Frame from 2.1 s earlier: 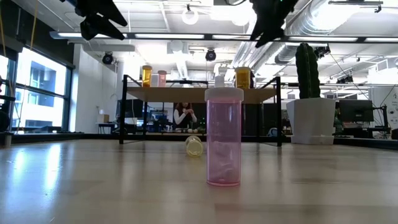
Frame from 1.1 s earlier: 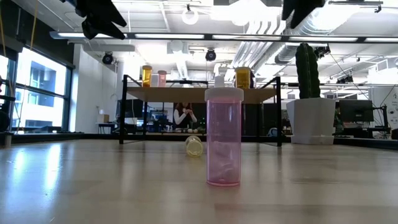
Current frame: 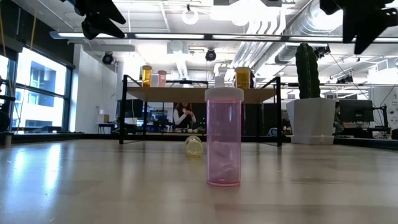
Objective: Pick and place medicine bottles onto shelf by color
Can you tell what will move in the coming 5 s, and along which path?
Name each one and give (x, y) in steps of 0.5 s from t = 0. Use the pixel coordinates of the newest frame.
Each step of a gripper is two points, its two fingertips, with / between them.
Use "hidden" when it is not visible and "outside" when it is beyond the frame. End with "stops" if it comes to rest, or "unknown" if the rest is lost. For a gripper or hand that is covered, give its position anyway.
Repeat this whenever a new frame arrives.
clear pill bottle with white cap: hidden hidden hidden hidden hidden hidden (310, 58) (280, 46) (252, 34) (249, 35) (245, 41)
robot's right gripper: (347, 46)/(357, 55) (397, 69)/outside outside outside outside outside (347, 55)/(353, 63) (270, 32)/(277, 40) (252, 25)/(259, 32) (249, 25)/(254, 30) (244, 33)/(249, 37)

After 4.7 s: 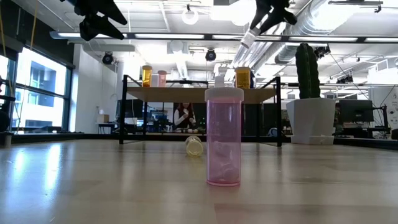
clear pill bottle with white cap: (250, 37) (242, 43) (229, 36) (216, 22) (215, 19) (215, 19) (215, 20) (213, 25) (206, 32) (197, 40) (189, 48)
robot's left gripper: (124, 38)/(126, 26) (124, 38)/(126, 26) (135, 33)/(138, 21) (177, 23)/(180, 12) (203, 21)/(208, 11) (217, 26)/(222, 18) (218, 26)/(221, 21) (217, 28)/(221, 22) (206, 36)/(210, 30) (186, 46)/(192, 40) (188, 50)/(194, 44)
robot's right gripper: (251, 30)/(256, 35) (242, 38)/(246, 42) (229, 32)/(232, 37) (220, 13)/(222, 21) (220, 11)/(222, 19) (222, 10)/(223, 18) (223, 11)/(224, 19) (223, 10)/(225, 22) outside/(225, 0) outside outside

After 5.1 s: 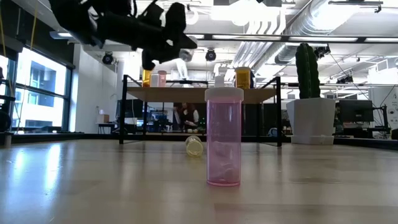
clear pill bottle with white cap: (187, 49) (188, 66) (186, 75) stops
robot's left gripper: (190, 53)/(197, 47) (190, 67)/(198, 63) (186, 77)/(194, 76) (184, 79)/(193, 77) (185, 79)/(193, 77) (182, 80)/(192, 79) (186, 81)/(196, 80) (184, 79)/(198, 77) (182, 65)/(195, 62) (183, 34)/(195, 27) (182, 30)/(184, 18)

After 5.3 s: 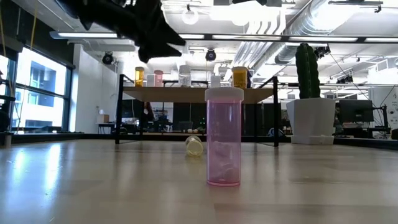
small pink pill bottle: (159, 80) (159, 80) (158, 80) (158, 80) (169, 85) stops
robot's left gripper: (182, 54)/(185, 45) (183, 72)/(190, 67) (191, 80)/(199, 78) (187, 80)/(196, 78) (190, 78)/(199, 76) (185, 62)/(193, 58) (166, 36)/(169, 36) (171, 56)/(170, 57) (172, 77)/(171, 79) (172, 81)/(172, 84) (172, 82)/(172, 85)

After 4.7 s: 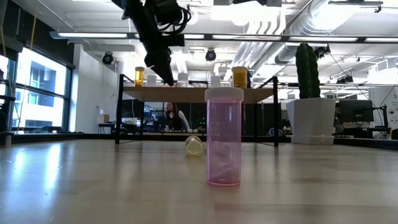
small pink pill bottle: (169, 86) (169, 86) (169, 86) (173, 72) (185, 38) (205, 0) (212, 3) (211, 8) (208, 11) stops
robot's left gripper: (172, 82)/(171, 85) (171, 85)/(171, 87) (171, 88)/(170, 90) (172, 82)/(172, 83) (191, 38)/(192, 36) outside outside (214, 2)/(217, 1) (212, 6)/(215, 5) stops
robot's right gripper: outside/(233, 4) outside/(233, 4) outside/(234, 4) outside/(234, 4) outside outside outside outside/(220, 5) outside/(216, 9) (205, 1)/(211, 14) (207, 4)/(210, 11)

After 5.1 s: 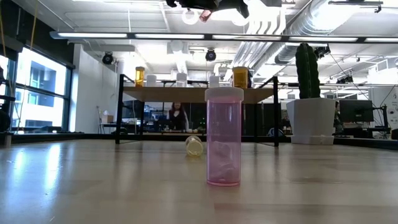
small pink pill bottle: (207, 13) (208, 14) (213, 20) (221, 39) (215, 58) (215, 67) (216, 76) (217, 79) stops
robot's left gripper: (211, 8)/(214, 7) (209, 9)/(215, 9) (203, 15)/(212, 14) (194, 7)/(203, 6) outside outside outside outside outside outside outside
robot's right gripper: (207, 5)/(210, 11) (208, 6)/(211, 12) (211, 13)/(215, 18) (217, 35)/(221, 39) (211, 54)/(214, 57) (209, 71)/(212, 73) (211, 77)/(214, 79) (211, 77)/(215, 79) (211, 57)/(216, 62) (216, 19)/(222, 28) (233, 13)/(241, 23)

